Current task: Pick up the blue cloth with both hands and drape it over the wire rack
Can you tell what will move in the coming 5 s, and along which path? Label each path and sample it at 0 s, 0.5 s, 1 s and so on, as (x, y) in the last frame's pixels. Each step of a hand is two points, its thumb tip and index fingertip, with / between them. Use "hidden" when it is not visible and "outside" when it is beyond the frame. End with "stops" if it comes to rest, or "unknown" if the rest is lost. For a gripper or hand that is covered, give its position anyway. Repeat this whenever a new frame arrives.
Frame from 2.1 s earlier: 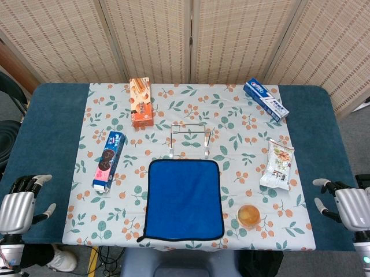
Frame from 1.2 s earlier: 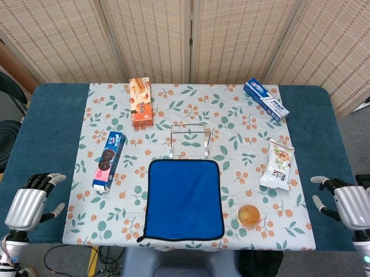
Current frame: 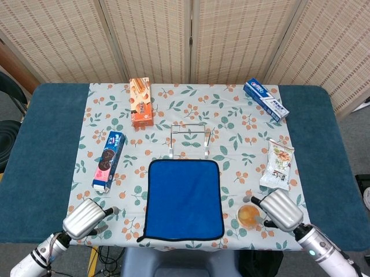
left robot hand: (107, 227)/(118, 211) (120, 235)/(132, 222) (135, 240)/(146, 229) (141, 238)/(151, 228) (145, 236)/(154, 226) (148, 234)/(154, 226) (149, 233)/(153, 228) stops
right robot hand: (256, 218)/(244, 200) (244, 225)/(231, 209) (236, 231)/(223, 216) (238, 230)/(225, 215) (239, 230)/(225, 215) (237, 230)/(224, 215) (231, 233)/(218, 220) (222, 238)/(210, 228) (220, 238)/(208, 230) (216, 236)/(205, 229) (212, 232)/(206, 229)

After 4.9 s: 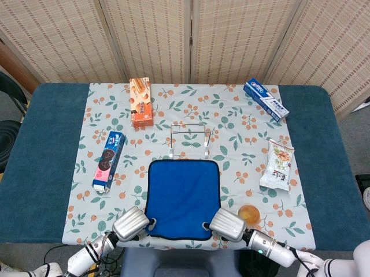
blue cloth with grey underside: (183, 199) (183, 199) (183, 196) (184, 183) (193, 172) (193, 159) (191, 149) (191, 141) (190, 138) stops
left robot hand: (149, 232)/(151, 228) (147, 230)/(150, 226) (147, 223)/(150, 219) (152, 195)/(154, 190) (161, 173)/(164, 167) (165, 152)/(168, 147) (166, 134)/(168, 128) (166, 123)/(167, 118) (159, 115)/(159, 109) (156, 114)/(156, 108) (156, 115)/(156, 109)
right robot hand: (212, 233)/(206, 229) (211, 230)/(206, 226) (209, 223)/(204, 219) (215, 193)/(210, 188) (226, 167)/(223, 163) (234, 144)/(232, 140) (232, 126)/(230, 122) (230, 115)/(228, 111) (224, 109)/(222, 106) (216, 109)/(213, 104) (209, 110)/(206, 104)

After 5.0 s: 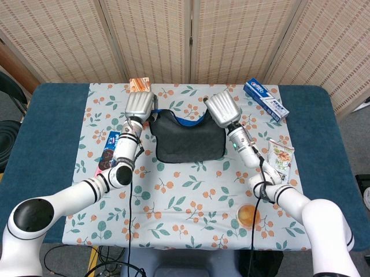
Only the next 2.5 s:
blue cloth with grey underside: (189, 138) (193, 140) (190, 145) stops
left robot hand: (156, 115)/(156, 109) (152, 121)/(155, 98) (148, 119)/(146, 84) (123, 124)/(123, 99) (90, 151)/(90, 122) (64, 179)/(63, 150)
right robot hand: (209, 110)/(206, 104) (215, 109)/(212, 98) (228, 113)/(216, 77) (244, 118)/(238, 100) (280, 148)/(273, 131) (305, 177)/(301, 162)

